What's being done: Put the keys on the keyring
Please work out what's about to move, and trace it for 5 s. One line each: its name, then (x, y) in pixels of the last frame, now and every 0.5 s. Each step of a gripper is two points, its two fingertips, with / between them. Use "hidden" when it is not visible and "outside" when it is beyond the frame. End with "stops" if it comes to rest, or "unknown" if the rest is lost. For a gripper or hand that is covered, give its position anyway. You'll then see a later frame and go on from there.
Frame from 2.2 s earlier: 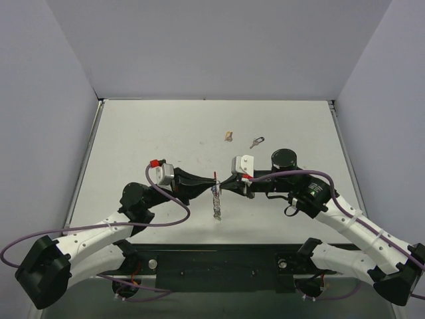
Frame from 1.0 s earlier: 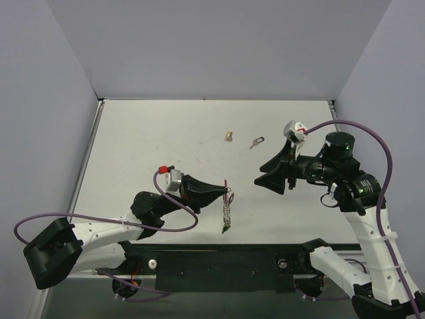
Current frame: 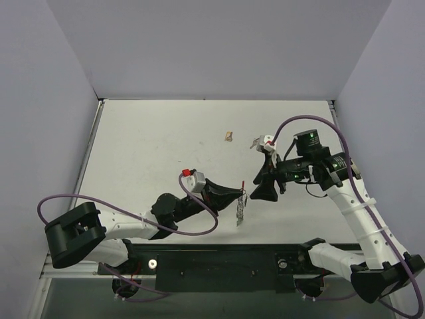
robot's right gripper: (251, 196)/(253, 182) (246, 192)/(247, 182) (245, 192)/(245, 186) (245, 194)/(245, 188) (245, 195)/(245, 190) stops

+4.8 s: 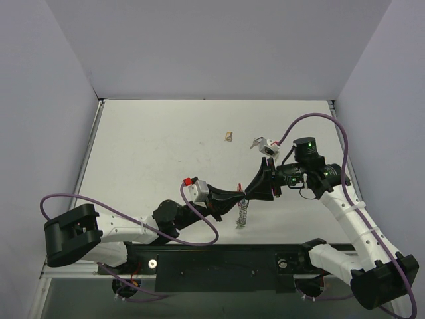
keyring with red tag: (242, 207) (242, 207) (242, 208) (243, 208) (246, 204) (253, 203) (262, 208) stops
robot's left gripper: (245, 194)/(245, 194) (245, 194)/(245, 194) (244, 194)/(244, 194) (245, 195)/(245, 195) (240, 189)/(243, 197) (228, 173)/(236, 185) (240, 185)/(246, 199) (255, 189)/(257, 197) (261, 192)/(263, 200) (265, 193)/(266, 198) (266, 196)/(266, 198)
robot's right gripper: (245, 197)/(244, 191) (245, 197)/(245, 192) (246, 196)/(246, 194) (246, 197)/(246, 195) (247, 192)/(248, 191) (257, 192)/(257, 190) (268, 198)/(268, 196) stops

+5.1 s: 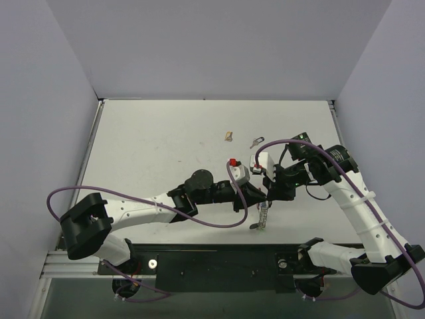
keyring with red tag: (262, 209) (261, 209) (253, 204) (254, 203) (252, 196) (252, 200) (252, 199) (251, 203) (249, 206) (250, 211) (248, 208)
robot's left gripper: (265, 196)/(266, 198) (265, 196)/(265, 196) (257, 189)/(257, 189) (256, 186)/(256, 186) (255, 183)/(255, 183) (254, 183)/(254, 183) (252, 181)/(252, 181) (253, 178)/(253, 178) (250, 186)/(250, 186) (253, 196)/(253, 196) (253, 196)/(253, 196)
robot's right gripper: (267, 199)/(268, 197) (268, 200)/(268, 195) (266, 198)/(268, 188) (259, 186)/(263, 177) (257, 186)/(261, 178) (258, 183)/(260, 180) (257, 185)/(257, 184) (254, 188)/(255, 185) (259, 193)/(261, 184) (256, 197)/(257, 189) (254, 199)/(254, 193)

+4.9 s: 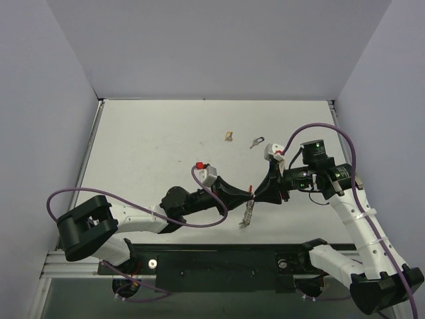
keyring with red tag: (248, 207) (248, 209) (248, 209) (249, 210) (249, 211) (254, 209) (262, 209) stops
robot's left gripper: (253, 196)/(253, 196) (253, 196)/(253, 196) (253, 195)/(253, 195) (252, 195)/(252, 195) (251, 192)/(252, 196) (244, 187)/(246, 196) (250, 198)/(252, 209) (258, 186)/(261, 197) (263, 192)/(266, 199) (265, 196)/(266, 201) (265, 196)/(266, 200)
robot's right gripper: (254, 198)/(254, 193) (254, 201)/(254, 195) (252, 200)/(252, 196) (252, 199)/(253, 197) (254, 201)/(254, 199) (259, 201)/(259, 199) (268, 201)/(268, 199) stops

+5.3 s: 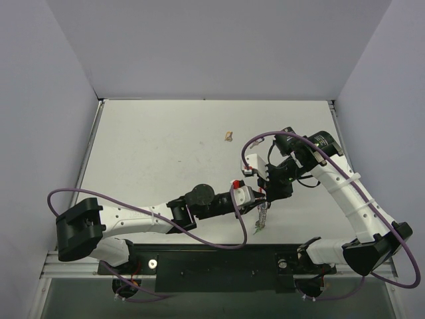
keyring with red tag: (262, 210) (262, 210) (262, 210) (262, 210) (262, 210) (257, 209) (248, 207) (248, 203) stops
robot's left gripper: (265, 195)/(266, 200) (265, 198)/(265, 199) (265, 198)/(265, 199) (266, 197)/(266, 197) (265, 197)/(266, 198) (266, 197)/(266, 197) (250, 194)/(250, 194) (250, 191)/(250, 191) (253, 188)/(253, 188) stops
robot's right gripper: (268, 201)/(268, 199) (268, 201)/(268, 199) (268, 201)/(267, 199) (268, 202)/(267, 200) (268, 202)/(267, 200) (269, 201)/(268, 198) (273, 206)/(272, 195) (263, 196)/(263, 185) (259, 188)/(261, 181) (258, 188)/(259, 185) (258, 189)/(258, 187)

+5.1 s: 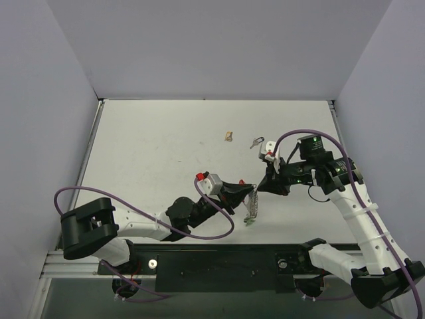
keyring with red tag: (250, 201) (251, 198) (252, 200) (254, 207) (254, 212) (253, 210) (261, 206) (265, 204) stops
robot's left gripper: (253, 186)/(253, 186) (253, 184)/(253, 184) (253, 185)/(253, 185) (255, 194)/(255, 194) (256, 195)/(256, 195) (256, 196)/(256, 196) (245, 183)/(249, 196) (256, 189)/(261, 201) (259, 185)/(264, 195) (264, 185)/(268, 194) (266, 190)/(267, 192)
robot's right gripper: (257, 189)/(258, 187) (255, 190)/(255, 188) (262, 194)/(264, 183) (261, 200)/(261, 189) (259, 202)/(258, 193) (257, 200)/(257, 197) (266, 196)/(265, 194) (270, 194)/(270, 192) stops

